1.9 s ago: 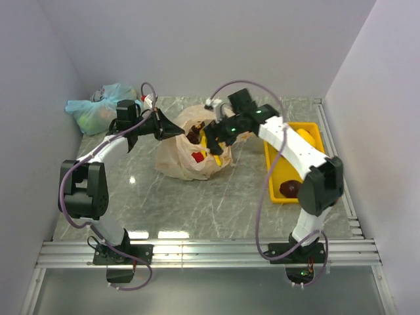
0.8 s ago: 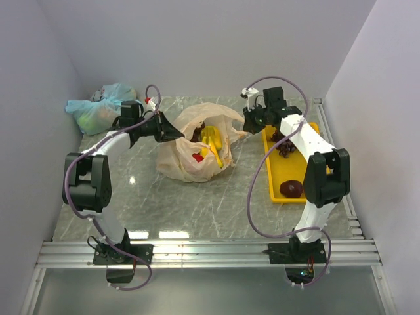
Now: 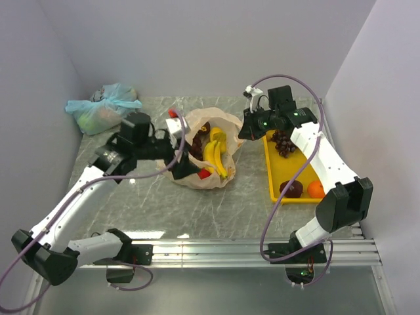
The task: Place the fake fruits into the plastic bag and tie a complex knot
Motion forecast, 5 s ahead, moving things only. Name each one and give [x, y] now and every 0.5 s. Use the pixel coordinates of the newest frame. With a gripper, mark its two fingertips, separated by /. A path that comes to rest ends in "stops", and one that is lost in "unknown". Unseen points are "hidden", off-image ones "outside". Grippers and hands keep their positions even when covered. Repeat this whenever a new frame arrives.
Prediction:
peach banana-print plastic bag: [202, 149] [203, 150] [203, 150] [202, 143] [204, 148] [206, 169] [208, 172] [210, 174] [210, 176] stops
robot's left gripper: [191, 147]/[200, 167] [211, 158]/[221, 181] [212, 158]/[221, 178] [201, 152]/[201, 152] [155, 106]/[155, 106] [158, 124]/[158, 124] [172, 93]/[186, 109] [231, 130]/[237, 154] [235, 125]/[242, 150] [236, 133]/[240, 155] [239, 138]/[241, 155]
robot's right gripper: [239, 136]/[239, 136] [239, 141]/[239, 141] [239, 142]/[239, 142] [243, 138]/[243, 138] [265, 115]/[265, 115] [251, 125]/[251, 125] [248, 130]/[248, 130] [249, 139]/[255, 135] [248, 140]/[258, 133] [252, 148]/[262, 129] [236, 141]/[240, 130]

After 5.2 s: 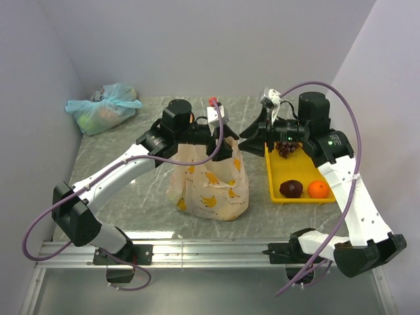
robot's left gripper: [238, 138]/[241, 153] [238, 137]/[240, 152] [238, 137]/[240, 152] [222, 135]/[226, 156] [232, 130]/[234, 146] [243, 146]/[244, 159] [244, 148]/[245, 150] [245, 154]/[245, 154] [246, 154]/[246, 154] [246, 155]/[246, 155] [243, 151]/[244, 156]
robot's right gripper: [237, 146]/[239, 135] [241, 145]/[243, 136] [233, 150]/[233, 144] [235, 144]/[235, 144] [236, 144]/[236, 144] [235, 132]/[235, 132] [239, 135]/[240, 132] [247, 144]/[253, 128] [240, 148]/[243, 134] [242, 153]/[244, 138] [238, 142]/[238, 142]

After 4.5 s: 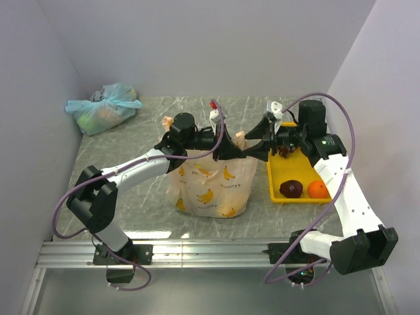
peach banana-print plastic bag: [211, 176] [210, 175] [210, 173] [209, 173] [209, 171] [205, 159] [201, 148] [199, 143] [200, 147] [201, 152] [200, 149]
robot's left gripper: [246, 155]/[246, 155] [240, 148]/[242, 155] [166, 89]/[180, 107] [166, 107]/[181, 121] [178, 122]/[182, 125] [169, 108]/[169, 108] [173, 161]/[173, 161] [172, 166]/[172, 166] [166, 141]/[166, 141] [163, 158]/[163, 158] [161, 101]/[173, 115]
robot's right gripper: [241, 152]/[243, 138] [238, 142]/[238, 142] [241, 142]/[241, 142] [242, 142]/[242, 142] [241, 139]/[241, 139] [251, 107]/[251, 107] [236, 122]/[236, 122] [228, 128]/[228, 128] [248, 126]/[248, 126] [244, 138]/[244, 138] [238, 123]/[238, 123]

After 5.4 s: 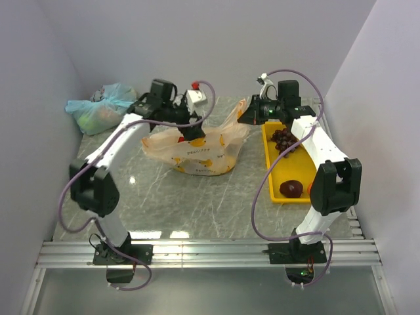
robot's left gripper: [197, 116]/[205, 134] [202, 147]/[202, 147] [198, 142]/[198, 142] [203, 144]/[203, 144] [192, 120]/[196, 135] [219, 105]/[223, 123] [227, 107]/[227, 107] [224, 102]/[225, 103] [159, 105]/[169, 119] [155, 141]/[160, 161] [177, 143]/[178, 165]
robot's right gripper: [239, 120]/[239, 120] [233, 117]/[235, 117] [241, 128]/[248, 121] [218, 128]/[219, 124] [230, 119]/[230, 119] [225, 123]/[225, 123] [224, 131]/[228, 120] [208, 124]/[208, 124] [213, 118]/[213, 118] [216, 129]/[216, 129] [217, 131]/[217, 131]

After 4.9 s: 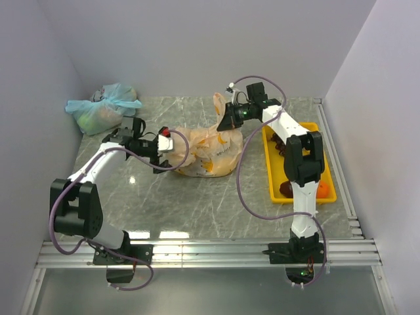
robot's left gripper: [175, 145]/[176, 167] [198, 139]/[198, 140] [205, 136]/[205, 136] [202, 137]/[202, 137] [206, 129]/[206, 129] [208, 128]/[208, 128] [195, 120]/[199, 129] [203, 124]/[203, 126] [214, 120]/[214, 120] [218, 122]/[218, 122] [201, 98]/[207, 105]
robot's right gripper: [217, 130]/[217, 130] [211, 137]/[211, 137] [212, 142]/[217, 137] [221, 132]/[226, 127] [211, 131]/[211, 131] [208, 133]/[209, 131] [210, 134]/[211, 131] [222, 132]/[223, 131] [214, 140]/[216, 135] [211, 133]/[212, 128] [211, 132]/[211, 132]

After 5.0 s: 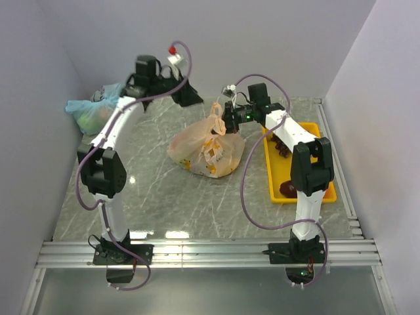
robot's left gripper: [198, 93]/[204, 101] [200, 94]/[210, 101] [208, 106]/[215, 108] [200, 105]/[200, 105] [200, 121]/[200, 121] [213, 148]/[213, 148] [217, 137]/[217, 137] [216, 135]/[216, 135] [217, 139]/[217, 139] [211, 141]/[211, 141] [206, 146]/[206, 146]
robot's right gripper: [211, 132]/[211, 132] [209, 137]/[209, 137] [210, 142]/[210, 142] [214, 137]/[214, 137] [214, 135]/[214, 135] [214, 126]/[214, 126] [218, 128]/[218, 130] [242, 107]/[244, 109] [223, 138]/[229, 140] [211, 150]/[216, 156] [228, 134]/[234, 137]

